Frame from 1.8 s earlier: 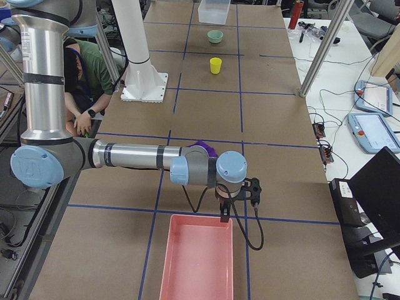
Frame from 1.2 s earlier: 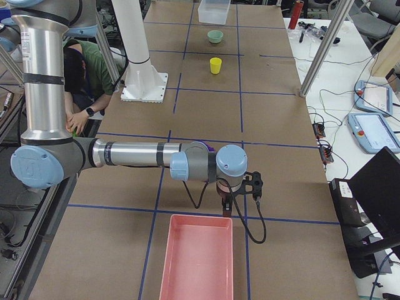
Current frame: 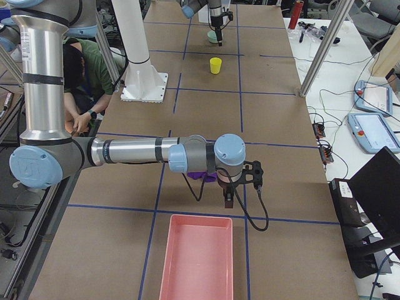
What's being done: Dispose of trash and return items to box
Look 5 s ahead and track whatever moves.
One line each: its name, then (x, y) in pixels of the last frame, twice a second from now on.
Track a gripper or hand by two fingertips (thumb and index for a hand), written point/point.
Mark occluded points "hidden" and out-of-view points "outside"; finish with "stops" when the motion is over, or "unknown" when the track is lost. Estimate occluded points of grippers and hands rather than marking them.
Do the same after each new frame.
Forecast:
yellow cup: (216, 66) (216, 66) (216, 66) (216, 65) (216, 63) (221, 51) (230, 35) (242, 11) (243, 6) (245, 1) hidden
hand on the left: (72, 126)/(71, 133) (74, 127)/(76, 133) (75, 127)/(80, 133) (76, 128)/(82, 133) (74, 129)/(80, 134) (72, 128)/(78, 134) (69, 126)/(75, 133) outside outside outside outside
hand on the right: (74, 126)/(78, 132) (73, 124)/(75, 130) (72, 122)/(72, 128) (70, 121)/(71, 128) (69, 121)/(69, 128) (69, 122)/(70, 129) (71, 123)/(73, 130) (72, 124)/(72, 131) outside outside outside
robot's left gripper: (219, 44)/(220, 49) (217, 54)/(219, 60) (214, 57)/(215, 63) (212, 63)/(213, 68) (214, 64)/(214, 64) (220, 52)/(220, 52) (231, 34)/(231, 34) (242, 9)/(242, 9) (245, 1)/(245, 1) outside outside
robot's right gripper: (228, 181)/(229, 204) (229, 179)/(230, 201) (229, 178)/(230, 201) (228, 177)/(229, 200) (228, 177)/(229, 199) (229, 167)/(227, 189) (218, 160)/(215, 179) (209, 156)/(208, 172) (213, 148)/(212, 162) (216, 147)/(216, 161) (214, 153)/(214, 161)

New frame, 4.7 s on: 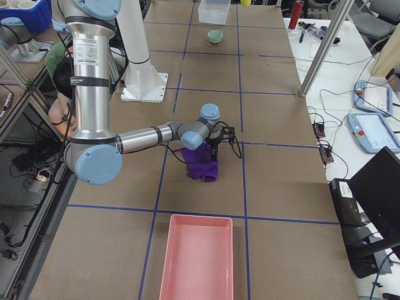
yellow cup: (246, 0) hidden hidden hidden hidden (216, 1) (215, 3) (214, 7) (213, 11) stops
purple cloth: (201, 162) (205, 151) (210, 141) (214, 130) (218, 126) (222, 122) (223, 132) (222, 139) (222, 144) (222, 147) (222, 149)
robot's left gripper: outside outside outside outside outside outside (214, 4)/(214, 4) (213, 12)/(213, 12) (213, 14)/(213, 14) (214, 12)/(213, 15) (214, 9)/(213, 11)
robot's right gripper: (216, 149)/(215, 162) (213, 154)/(213, 159) (212, 145)/(212, 145) (217, 123)/(217, 123) (225, 109)/(225, 110) (228, 105)/(228, 106) (226, 116)/(226, 117) (228, 128)/(228, 129) (227, 131)/(227, 132) stops

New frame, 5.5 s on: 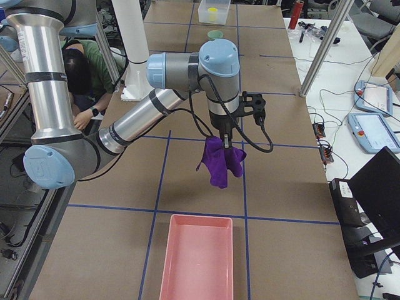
light green bowl: (215, 36) (215, 36) (215, 36) (215, 36) (215, 36) (215, 36) (215, 36) (215, 35) (212, 30) (215, 22) (222, 12)
purple cloth: (223, 161) (219, 203) (215, 243) (207, 251) (200, 258) stops
robot's left gripper: outside outside outside (225, 6)/(224, 9) (219, 18)/(219, 22) (216, 30)/(215, 34) (215, 34)/(215, 37) (214, 37)/(214, 38) (211, 35)/(210, 35) (213, 26)/(212, 26) (221, 16)/(221, 17)
robot's right gripper: (227, 148)/(228, 149) (227, 193)/(227, 194) (222, 236)/(222, 237) (215, 238)/(216, 250) (216, 223)/(219, 252) (220, 194)/(219, 222) (225, 171)/(223, 196) (225, 165)/(225, 189) (224, 163)/(224, 186) (215, 176)/(215, 198) (215, 196)/(217, 218)

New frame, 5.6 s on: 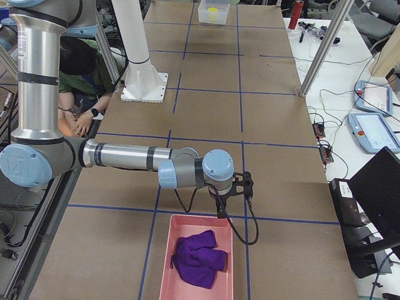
light green bowl: (232, 0) hidden hidden hidden (212, 6) stops
robot's left gripper: outside outside outside outside outside outside outside outside outside/(224, 0) stops
robot's right gripper: (221, 191)/(222, 213) (223, 186)/(224, 208) (225, 183)/(226, 205) (225, 182)/(226, 205) (225, 182)/(226, 205) (224, 180)/(226, 203) (224, 182)/(225, 205) stops

